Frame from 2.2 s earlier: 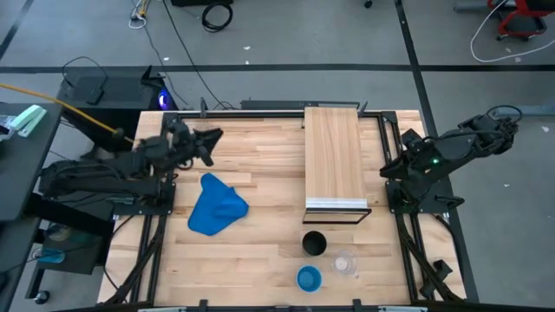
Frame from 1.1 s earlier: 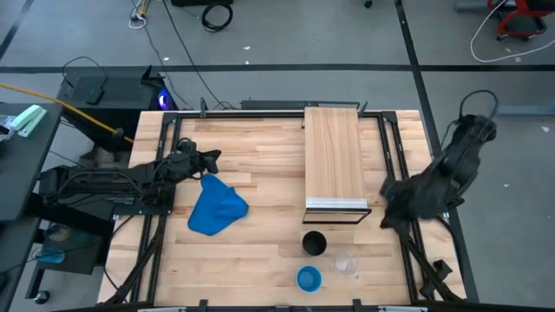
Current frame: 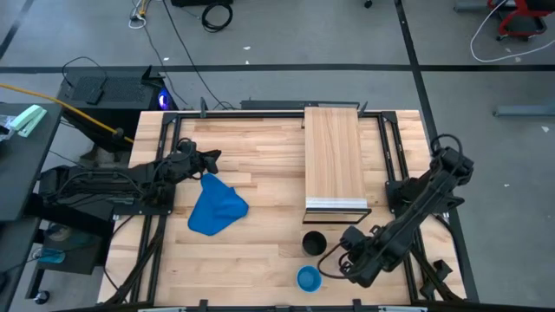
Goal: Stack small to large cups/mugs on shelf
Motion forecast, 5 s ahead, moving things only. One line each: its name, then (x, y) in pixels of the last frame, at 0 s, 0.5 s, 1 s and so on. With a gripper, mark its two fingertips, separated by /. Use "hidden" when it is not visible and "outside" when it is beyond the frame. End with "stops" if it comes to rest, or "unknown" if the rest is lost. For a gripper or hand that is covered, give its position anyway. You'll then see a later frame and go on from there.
clear plastic mug: (345, 263) (345, 263) (345, 263) (342, 261) (350, 253) (369, 211) (361, 160) (345, 164) (350, 177) (350, 182) (347, 184)
robot's right gripper: (353, 260)/(357, 255) (352, 259)/(356, 255) (352, 259)/(356, 255) (353, 258)/(354, 257) (365, 254)/(365, 254) (372, 188)/(372, 188) (368, 145)/(368, 145) (346, 152)/(346, 152) (356, 167)/(356, 167) (347, 172)/(347, 172) (344, 171)/(344, 171)

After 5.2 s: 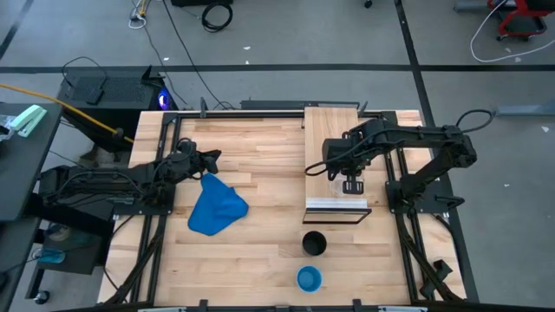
robot's right gripper: (344, 171)/(344, 171) (344, 173)/(344, 171) (344, 174)/(344, 170) (341, 171)/(341, 165) (341, 172)/(340, 166) (343, 205)/(341, 200) (346, 261)/(345, 254) (325, 281)/(327, 278) (322, 277)/(324, 275) stops

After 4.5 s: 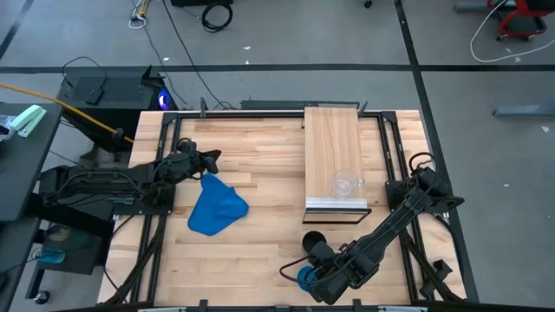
blue plastic cup: (309, 278) (309, 278) (309, 278) (312, 278) (322, 287) (317, 234) (312, 167) (330, 142) (338, 134) (343, 137) (345, 143)
robot's right gripper: (320, 278)/(323, 275) (318, 277)/(323, 272) (316, 274)/(321, 270) (317, 273)/(320, 271) (327, 280)/(327, 279) (323, 223)/(323, 223) (331, 135)/(331, 135) (348, 119)/(348, 118) (348, 133)/(348, 133) (353, 124)/(353, 124) (355, 141)/(355, 141)

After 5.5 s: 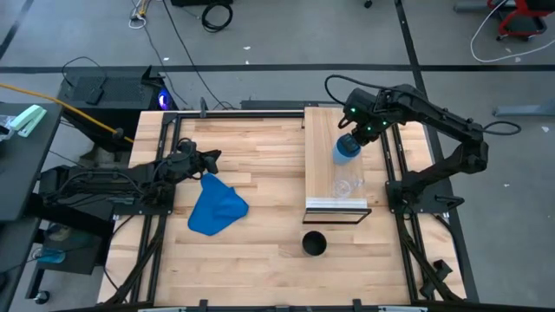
robot's right gripper: (356, 141)/(356, 141) (353, 143)/(354, 142) (352, 144)/(355, 142) (349, 144)/(353, 141) (350, 144)/(354, 141) (352, 143)/(356, 140) (360, 132)/(364, 130) (362, 145)/(363, 143) (345, 220)/(346, 215) (331, 240)/(332, 234) (326, 239)/(330, 236)

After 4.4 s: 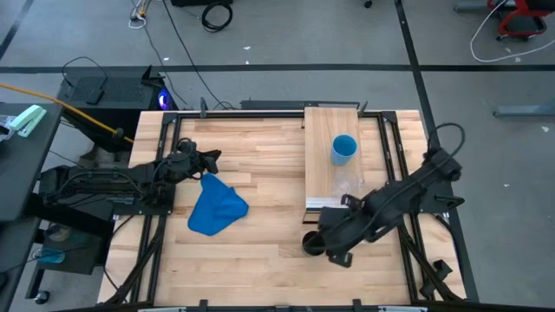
tall black cup: (314, 244) (314, 244) (314, 244) (314, 243) (313, 243) (312, 243) (311, 243) (310, 248) (302, 250) (313, 180) (325, 109)
robot's right gripper: (334, 238)/(335, 233) (326, 240)/(330, 236) (326, 244)/(330, 241) (328, 245)/(333, 242) (323, 242)/(327, 240) (319, 239)/(324, 236) (319, 243)/(323, 241) (321, 243)/(321, 242) (313, 238)/(313, 237) (295, 160)/(295, 160) (326, 93)/(326, 93)

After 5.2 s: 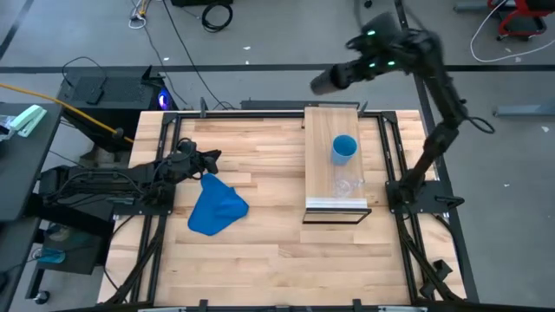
tall black cup: (330, 81) (336, 96) (343, 112) (345, 119) stops
robot's right gripper: (346, 77)/(346, 77) (374, 97)/(374, 97) (363, 112)/(363, 112) (358, 114)/(358, 114) (357, 115)/(357, 115) (356, 115)/(356, 115) (355, 116)/(357, 115) (354, 116)/(358, 115) (350, 114)/(354, 113) (350, 110)/(355, 109) (355, 93)/(360, 93)

